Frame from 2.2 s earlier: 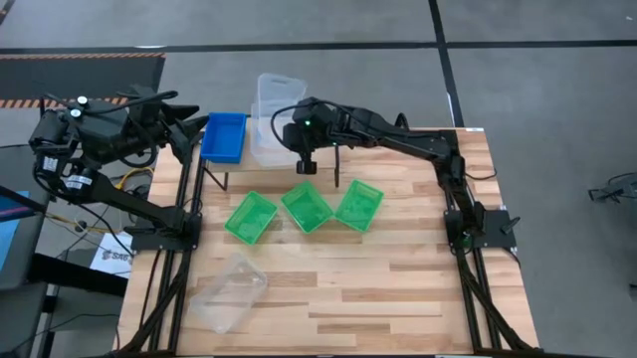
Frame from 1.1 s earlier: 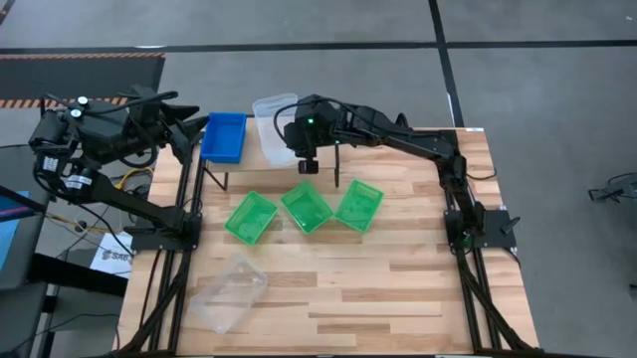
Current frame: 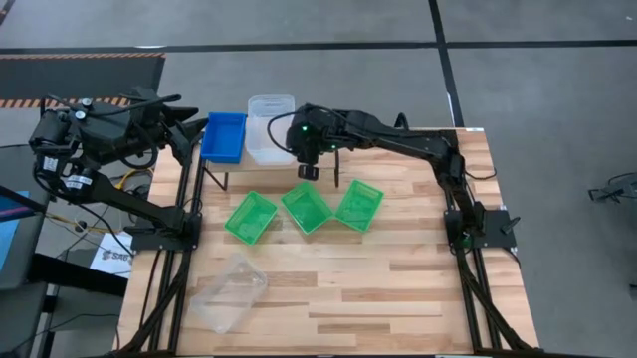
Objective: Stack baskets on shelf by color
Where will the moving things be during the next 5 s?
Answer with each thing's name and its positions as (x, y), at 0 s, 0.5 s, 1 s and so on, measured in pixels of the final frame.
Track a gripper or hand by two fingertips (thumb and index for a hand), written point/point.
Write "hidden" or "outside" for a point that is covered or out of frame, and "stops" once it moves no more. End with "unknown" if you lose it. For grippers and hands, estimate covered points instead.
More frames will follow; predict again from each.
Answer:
clear plastic basket: (229, 293) (229, 293) (229, 293) (229, 293) (229, 293) (229, 293) (248, 290) (267, 287) (286, 284) (289, 287) (290, 288)
robot's left gripper: (198, 111)/(208, 120) (198, 112)/(207, 121) (202, 130)/(210, 139) (219, 166)/(224, 176) (229, 229)/(235, 239) (232, 271)/(239, 279) (253, 271)/(262, 279) (329, 277)/(332, 286) (278, 297)/(277, 308) (246, 294)/(247, 303) (238, 309)/(243, 317)
robot's right gripper: (295, 154)/(296, 144) (300, 155)/(302, 144) (310, 167)/(314, 157) (318, 212)/(321, 202) (338, 255)/(339, 243) (349, 280)/(349, 267) (356, 294)/(357, 281) (359, 299)/(361, 286) (349, 285)/(348, 272) (334, 288)/(325, 278) (333, 284)/(319, 278)

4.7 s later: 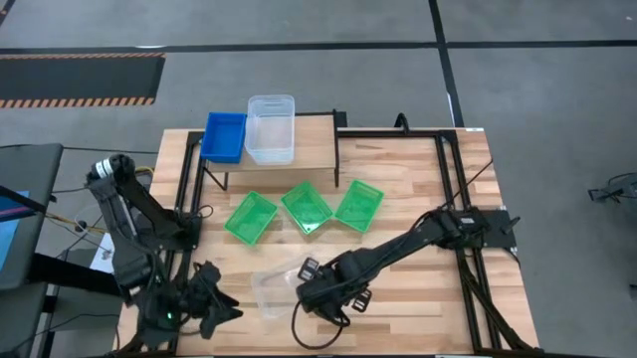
clear plastic basket: (290, 288) (290, 287) (290, 279) (290, 274) (288, 271) (286, 247) (283, 191) (280, 135) (280, 99) (278, 106) (275, 114)
green basket: (308, 207) (308, 207) (308, 207) (308, 207) (308, 207) (309, 206) (312, 202) (315, 199) stops
robot's left gripper: (240, 303)/(244, 312) (238, 311)/(244, 319) (239, 307)/(246, 314) (241, 300)/(249, 307) (241, 299)/(248, 306) (241, 298)/(248, 305) (241, 299)/(248, 306) (240, 262)/(246, 267) (231, 222)/(238, 227) (225, 202)/(232, 206) (218, 185)/(225, 189)
robot's right gripper: (336, 293)/(322, 285) (333, 281)/(320, 275) (308, 306)/(306, 300) (304, 308)/(300, 296) (318, 300)/(309, 288) (317, 290)/(316, 289) (313, 276)/(313, 276) (279, 162)/(279, 162) (279, 138)/(279, 138) (278, 141)/(279, 138) (279, 142)/(280, 132)

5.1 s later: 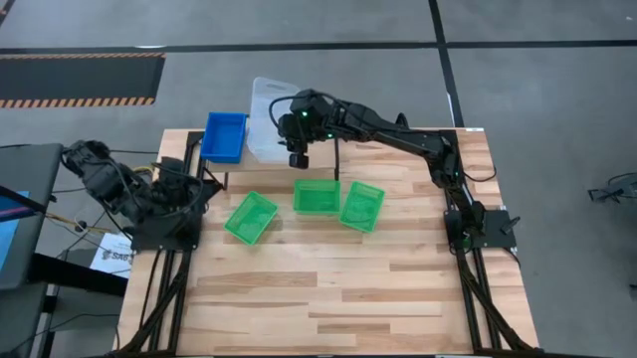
green basket: (362, 207) (362, 207) (362, 207) (362, 207) (362, 207) (362, 207) (362, 207) (362, 207) (365, 209) (347, 142) (333, 125)
robot's left gripper: (216, 181)/(223, 185) (209, 161)/(216, 162) (208, 157)/(215, 157) (208, 157)/(216, 158) (208, 157)/(217, 159) (209, 160)/(220, 165) stops
robot's right gripper: (280, 142)/(281, 131) (274, 122)/(278, 106) (248, 125)/(250, 111) (259, 113)/(261, 99) (353, 145)/(358, 132) (365, 203)/(369, 191) (356, 228)/(360, 217) (358, 233)/(362, 222) (368, 235)/(368, 234) (351, 176)/(351, 176) (323, 141)/(323, 141)

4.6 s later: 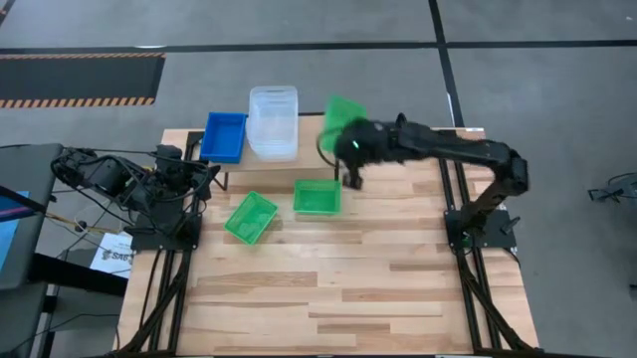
clear plastic basket: (273, 127) (271, 127) (270, 127) (270, 127) (270, 127) (270, 127) (270, 127) (270, 127) (264, 128) (260, 129) (259, 129)
clear plastic basket: (273, 121) (271, 121) (270, 121) (270, 121) (270, 121) (270, 121) (270, 121) (270, 121) (265, 122) (260, 123) (259, 123)
green basket: (342, 125) (330, 125) (318, 125) (315, 128) (315, 132) (315, 135) (316, 135) (316, 135) (312, 137) (306, 139) (305, 139)
blue basket: (224, 137) (223, 137) (223, 137) (223, 137) (223, 137) (223, 137) (223, 137) (223, 137) (218, 136) (212, 136) (211, 136)
small wooden shelf: (272, 147) (272, 147) (272, 147) (272, 147) (272, 147) (272, 147) (272, 147) (272, 147) (266, 147) (260, 148) (259, 148)
robot's left gripper: (209, 161)/(220, 166) (210, 163)/(220, 167) (209, 162)/(220, 166) (209, 162)/(220, 167) (210, 164)/(221, 168) (210, 164)/(221, 169) (211, 167)/(222, 172) (217, 176)/(228, 183) stops
robot's right gripper: (342, 158)/(342, 158) (320, 143)/(320, 143) (321, 151)/(321, 151) (320, 155)/(320, 153) (320, 158)/(320, 152) (320, 160)/(322, 145) (333, 166)/(334, 154) (343, 216)/(340, 206) (347, 209)/(347, 200) (336, 232)/(334, 223) (336, 225)/(329, 216)

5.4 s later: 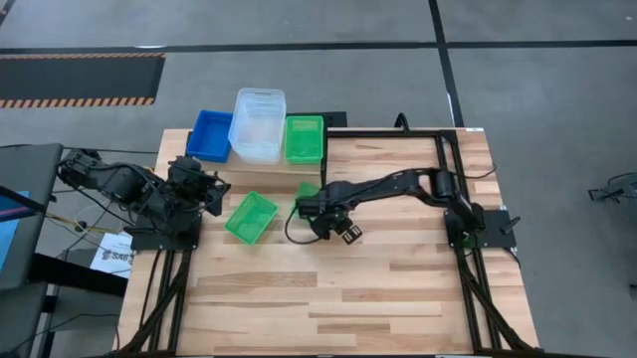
green basket: (318, 205) (332, 220) (329, 138) (315, 120) (306, 124) (306, 127) (306, 136) stops
robot's right gripper: (340, 226)/(334, 218) (341, 241)/(341, 241) (326, 167)/(326, 166) (304, 141)/(304, 140) (300, 147)/(300, 146) (302, 149)/(302, 146) (303, 149)/(303, 141) (289, 168)/(288, 157) (264, 221)/(261, 212) (272, 229)/(266, 218) (277, 227)/(276, 225)

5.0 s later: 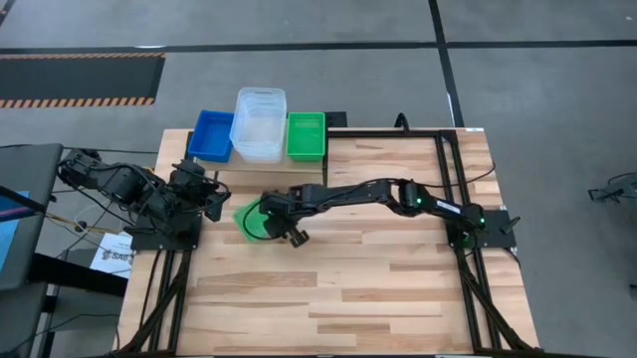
green basket: (260, 218) (282, 179) (303, 141) (315, 118) (310, 121) (307, 122) (306, 132) stops
human hand: outside outside outside (354, 356)/(356, 343) (342, 356)/(338, 344) (336, 356)/(328, 339) (344, 356)/(337, 336) outside outside outside outside
robot's left gripper: (220, 186)/(231, 193) (220, 187)/(230, 195) (219, 182)/(230, 190) (217, 176)/(228, 184) (214, 170)/(227, 177) (211, 168)/(224, 176) (210, 166)/(222, 174) (202, 154)/(213, 158) (189, 137)/(196, 143) (216, 168)/(221, 175) (232, 192)/(236, 201)
robot's right gripper: (277, 227)/(276, 225) (310, 213)/(309, 213) (341, 129)/(340, 128) (334, 114)/(334, 113) (330, 120)/(329, 120) (326, 117)/(321, 114) (329, 120)/(317, 109) (335, 112)/(333, 93) (383, 131)/(378, 114) (403, 151)/(399, 135) (403, 172)/(399, 160)

